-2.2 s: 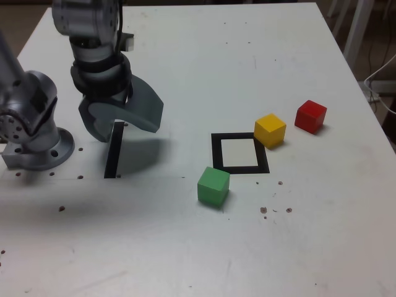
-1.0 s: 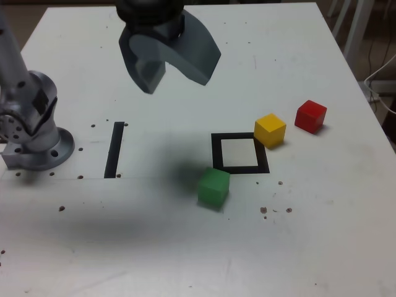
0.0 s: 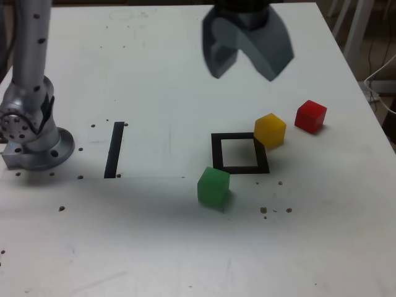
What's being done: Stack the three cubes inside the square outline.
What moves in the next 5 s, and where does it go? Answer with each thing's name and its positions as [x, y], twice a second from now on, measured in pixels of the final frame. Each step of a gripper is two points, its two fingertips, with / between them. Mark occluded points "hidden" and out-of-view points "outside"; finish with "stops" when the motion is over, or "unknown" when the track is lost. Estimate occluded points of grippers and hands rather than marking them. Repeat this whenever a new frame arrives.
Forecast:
red cube: [311, 116] [311, 116] [311, 116] [311, 116] [311, 116] [307, 116] [302, 104] [293, 75] [256, 85] [234, 105] [230, 127]
gripper: [281, 95]/[230, 71] [318, 97]/[269, 74] [333, 117]/[286, 93] [339, 128]/[294, 106] [326, 128]/[296, 114] [319, 124]/[300, 115] [313, 122]/[299, 116] [305, 77]/[288, 69] [253, 89]/[237, 85] [241, 114]/[224, 112] [240, 135]/[223, 133]

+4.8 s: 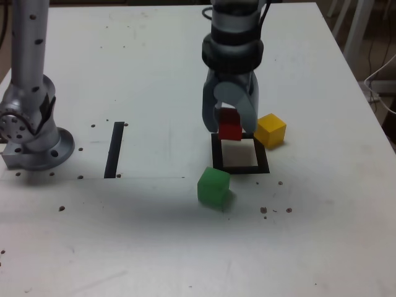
red cube: [230, 124] [231, 134] [238, 143] [236, 147] stops
gripper: [241, 128]/[224, 126] [242, 138]/[225, 136] [248, 146]/[232, 145] [247, 151]/[230, 150] [256, 150]/[231, 148] [266, 150]/[225, 147] [277, 149]/[223, 144] [266, 128]/[211, 122] [277, 106]/[226, 85] [282, 123]/[243, 88] [294, 142]/[256, 106]

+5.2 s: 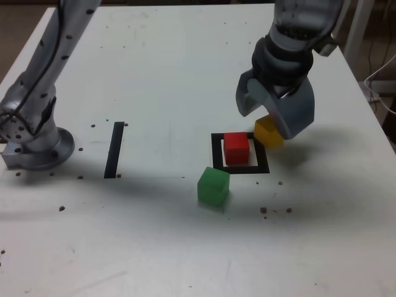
yellow cube: [270, 131] [270, 131] [271, 131] [268, 121] [262, 108] [255, 97] [238, 105] [233, 109] [229, 113] [229, 118] [235, 123]
gripper: [292, 146]/[256, 111] [292, 146]/[261, 117] [291, 142]/[268, 122] [280, 134]/[268, 123] [281, 122]/[271, 114] [260, 95]/[248, 89] [243, 103]/[228, 101] [233, 108]/[220, 106] [231, 111]/[217, 110] [231, 115]/[217, 114] [238, 120]/[224, 119]

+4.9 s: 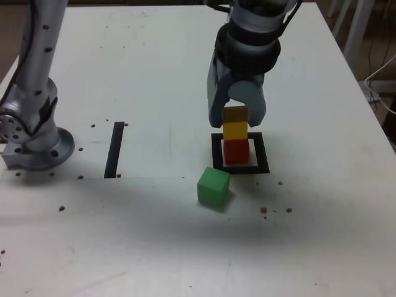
yellow cube: [235, 123] [236, 126] [234, 127] [235, 129] [237, 131] stops
gripper: [238, 120]/[224, 119] [239, 123]/[224, 121] [238, 124]/[222, 123] [250, 128]/[223, 125] [258, 128]/[224, 125] [276, 123]/[222, 118] [275, 121]/[221, 116] [244, 109]/[186, 97] [224, 151]/[161, 131] [235, 195]/[177, 172] [236, 212]/[186, 190]

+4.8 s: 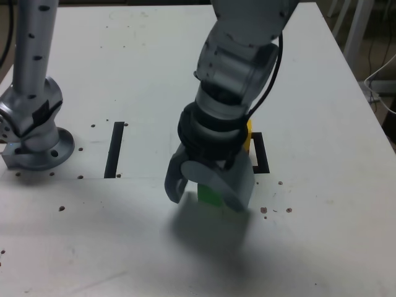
green cube: [213, 186] [212, 186] [210, 186] [202, 176] [190, 152] [218, 104] [232, 94] [232, 104] [231, 112] [236, 115] [239, 116]
gripper: [238, 214]/[184, 191] [230, 198]/[187, 180] [225, 198]/[188, 182] [214, 193]/[194, 184] [198, 167]/[181, 160] [226, 104]/[208, 100] [242, 99]/[225, 96] [239, 109]/[222, 106] [240, 119]/[221, 116] [249, 121]/[227, 117] [271, 124]/[226, 115]

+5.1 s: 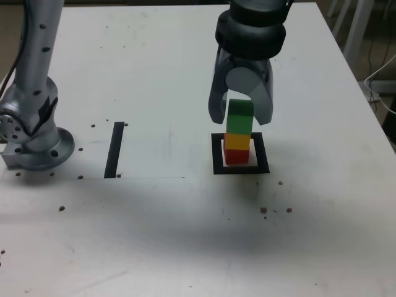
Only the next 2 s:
gripper: [278, 124]/[224, 114] [279, 120]/[220, 109] [261, 104]/[199, 94] [174, 108]/[116, 93] [137, 133]/[80, 114]

